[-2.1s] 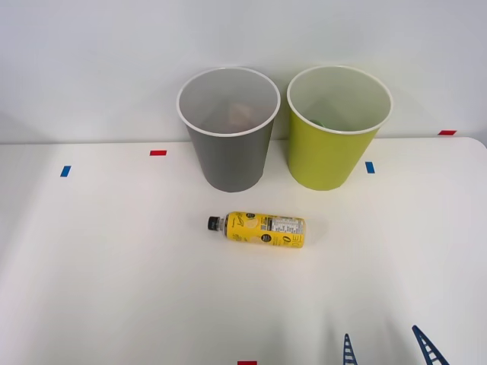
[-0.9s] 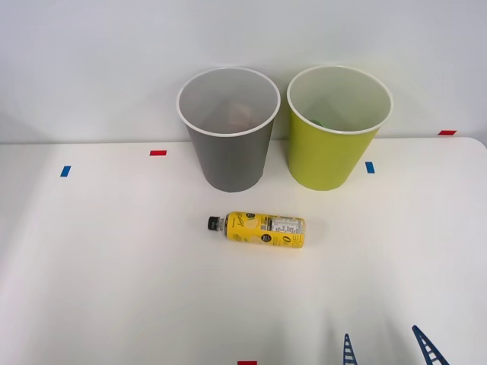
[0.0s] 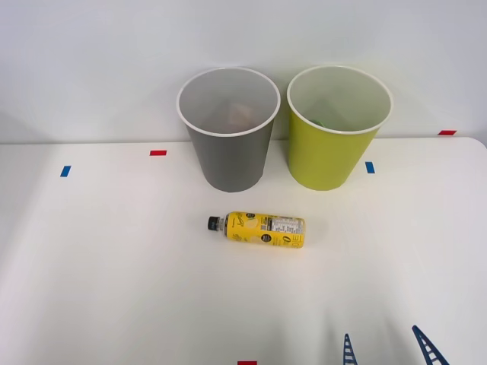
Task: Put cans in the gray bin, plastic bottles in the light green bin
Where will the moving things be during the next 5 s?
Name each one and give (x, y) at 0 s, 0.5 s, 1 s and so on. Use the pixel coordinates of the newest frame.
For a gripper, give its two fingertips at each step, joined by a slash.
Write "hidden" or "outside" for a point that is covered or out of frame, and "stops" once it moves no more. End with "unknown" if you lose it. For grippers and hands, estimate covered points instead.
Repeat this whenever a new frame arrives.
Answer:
robot's right gripper: (350, 338)/(413, 330) (350, 338)/(413, 330) (350, 338)/(413, 330) (350, 338)/(413, 330) (356, 333)/(418, 322) (354, 300)/(410, 282) (330, 273)/(377, 248) (316, 261)/(361, 231) (300, 272)/(328, 228) (298, 259)/(305, 209) (295, 263)/(293, 213)

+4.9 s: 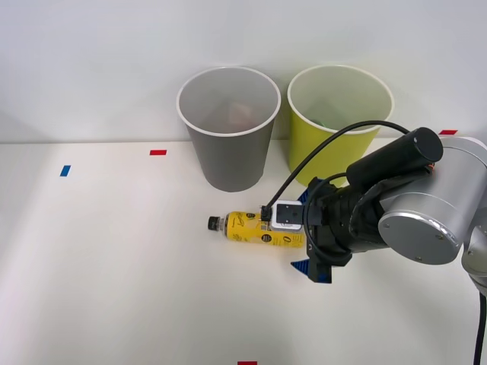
robot's right gripper: (294, 261)/(295, 211) (291, 271)/(286, 221) (278, 278)/(271, 228) (258, 269)/(253, 222) (247, 256)/(244, 211) (245, 251)/(243, 208) (245, 249)/(243, 207) (245, 246)/(244, 205) (245, 247)/(244, 206) (245, 248)/(244, 208) (245, 231)/(246, 220)

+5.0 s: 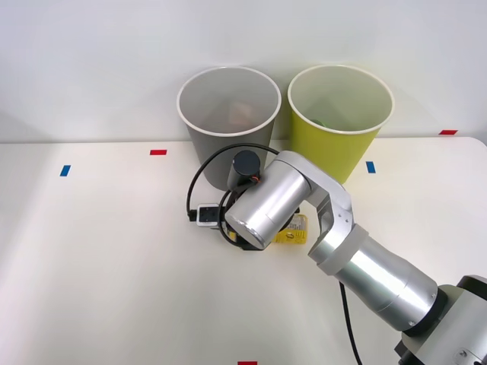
yellow-labeled plastic bottle: (260, 227) (263, 215) (267, 185) (285, 138) (303, 92) (329, 55) (352, 33) (352, 34) (352, 35) (354, 58) (356, 84)
robot's right gripper: (245, 231)/(246, 220) (245, 217)/(246, 212) (245, 178)/(247, 173) (271, 122)/(274, 118) (290, 71)/(294, 69) (319, 3)/(324, 2) outside (361, 3)/(367, 2) (352, 8)/(360, 7) (322, 14)/(371, 8) (333, 29)/(388, 18)

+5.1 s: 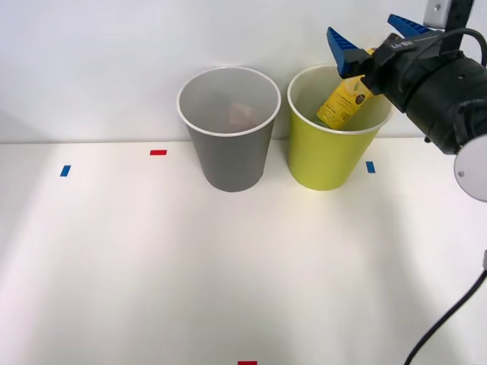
robot's right gripper: (335, 33)/(391, 21) (370, 94)/(429, 82) (401, 160)/(463, 160) (403, 215)/(464, 220) (407, 246)/(469, 251) (397, 253)/(459, 254) (380, 250)/(442, 251) (359, 274)/(421, 269) (350, 298)/(413, 289) (344, 306)/(407, 298) (349, 318)/(414, 312)

